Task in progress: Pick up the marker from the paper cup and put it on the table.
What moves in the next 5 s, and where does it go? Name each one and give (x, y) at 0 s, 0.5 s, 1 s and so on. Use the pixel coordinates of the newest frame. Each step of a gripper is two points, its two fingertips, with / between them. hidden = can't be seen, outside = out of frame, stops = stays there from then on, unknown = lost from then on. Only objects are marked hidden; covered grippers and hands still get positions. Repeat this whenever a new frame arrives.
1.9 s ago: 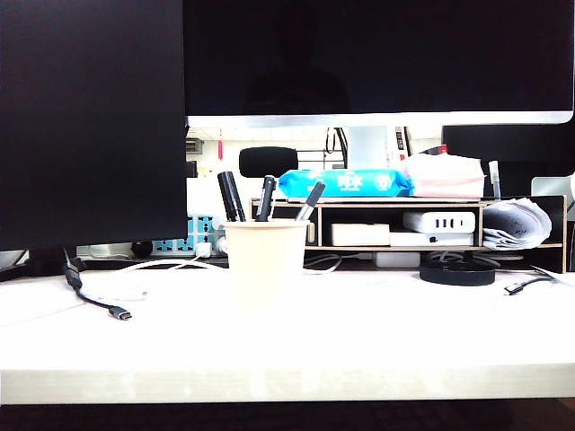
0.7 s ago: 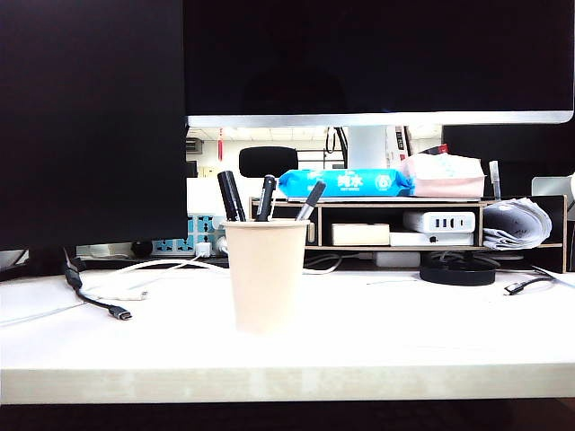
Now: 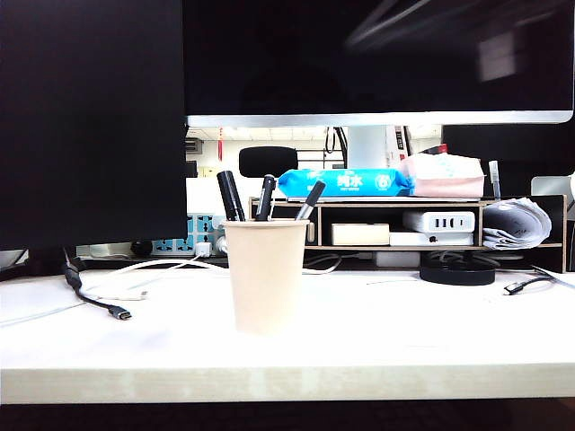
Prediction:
black marker: (245, 250) (245, 250) (245, 250) (245, 250) (245, 250) (245, 250) (247, 250) (248, 236) (249, 171) (250, 106) (358, 122)
robot's right gripper: (359, 42)/(360, 44) (248, 131)/(250, 132) (222, 131)/(244, 138) (198, 147)/(235, 157) (199, 171)/(237, 178) (202, 181)/(230, 185) (216, 182)/(230, 184) (217, 183)/(230, 184) (218, 157)/(231, 159) (232, 39)/(244, 45) (338, 51)/(349, 52)

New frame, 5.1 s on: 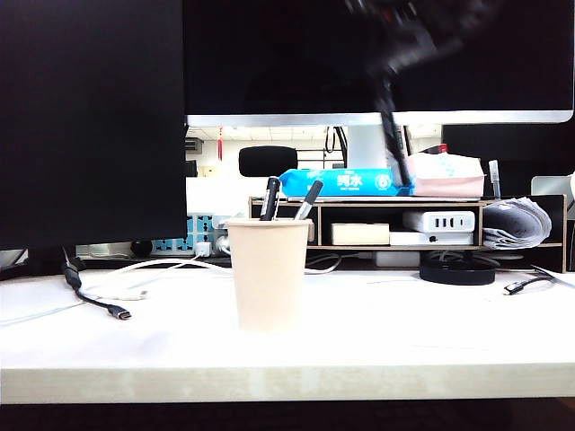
black marker: (392, 130) (385, 219) (375, 217) (343, 271) (362, 271) (363, 271) (352, 272) (365, 271) (352, 273) (362, 271) (356, 272)
robot's right gripper: (366, 73)/(378, 73) (366, 182)/(376, 182) (353, 172)/(363, 172) (351, 172)/(365, 172) (373, 158)/(375, 158) (485, 0)/(487, 0) outside outside outside outside outside

